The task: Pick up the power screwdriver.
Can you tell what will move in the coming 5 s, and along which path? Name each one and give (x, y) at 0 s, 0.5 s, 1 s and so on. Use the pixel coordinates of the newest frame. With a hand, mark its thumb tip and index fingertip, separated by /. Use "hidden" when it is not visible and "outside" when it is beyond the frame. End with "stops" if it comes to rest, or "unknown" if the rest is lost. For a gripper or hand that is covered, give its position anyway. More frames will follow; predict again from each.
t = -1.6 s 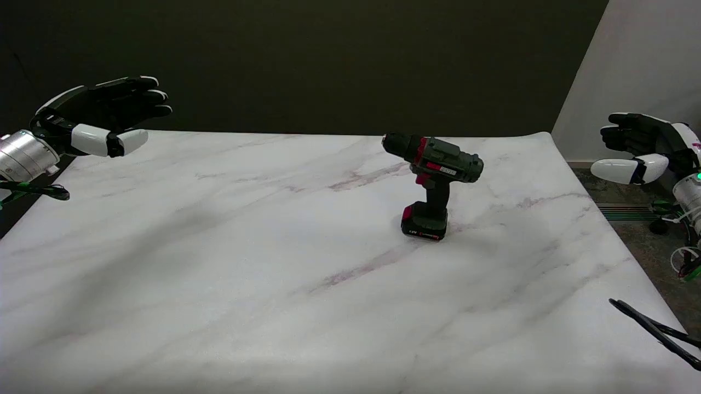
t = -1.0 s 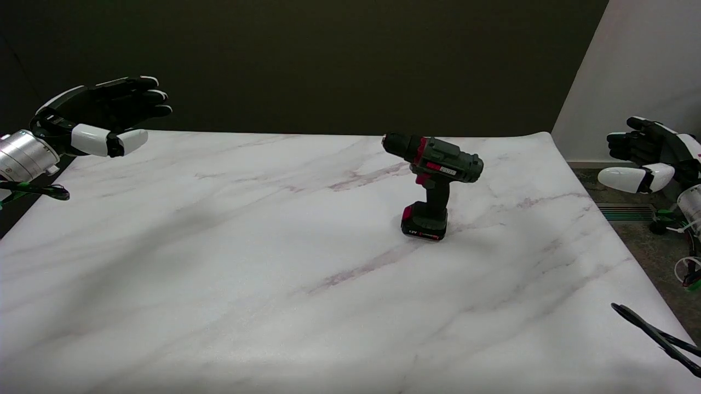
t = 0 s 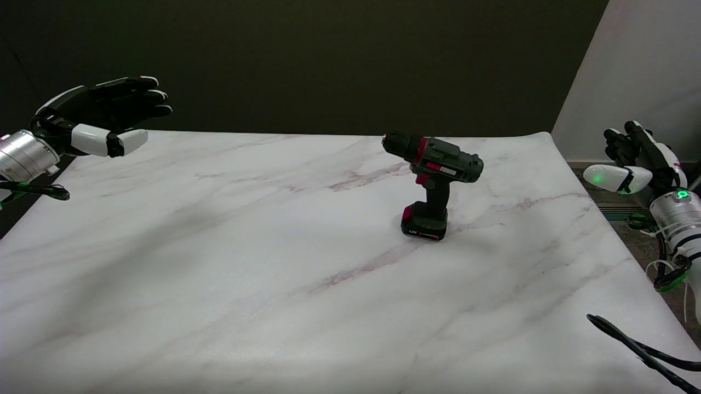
right robot hand: (586, 174)/(629, 124) (590, 179)/(620, 127) (595, 184)/(610, 131) (599, 188)/(601, 135) (572, 193)/(571, 145) (543, 197)/(538, 149) (517, 196)/(508, 149) (494, 198)/(481, 154) (474, 201)/(461, 158) (461, 201)/(450, 160) (450, 201)/(441, 160)

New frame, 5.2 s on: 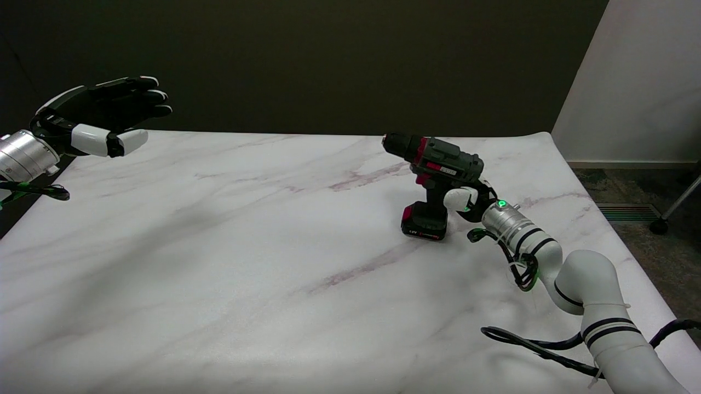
black and red power screwdriver: (434, 182) (432, 182) (429, 182) (427, 183) (428, 183) (431, 180) (436, 178) (441, 178) (443, 178) stops
right robot hand: (446, 200)/(437, 160) (437, 200)/(429, 161) (426, 199)/(424, 162) (414, 197)/(418, 163) (406, 193)/(416, 167) (407, 188)/(416, 170) (413, 184)/(418, 174) (419, 182)/(420, 178) (421, 181)/(420, 178) (424, 181)/(423, 176) (431, 181)/(427, 176)

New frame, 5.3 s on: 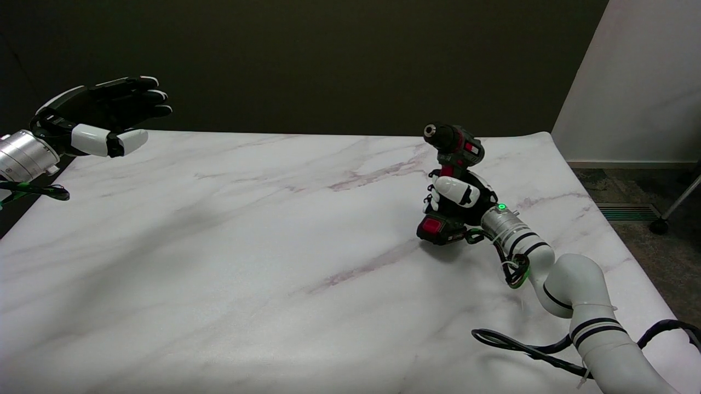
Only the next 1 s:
black and red power screwdriver: (450, 181) (458, 162) (466, 145)
right robot hand: (435, 182)/(429, 176) (438, 155)/(435, 164) (444, 133)/(441, 149)

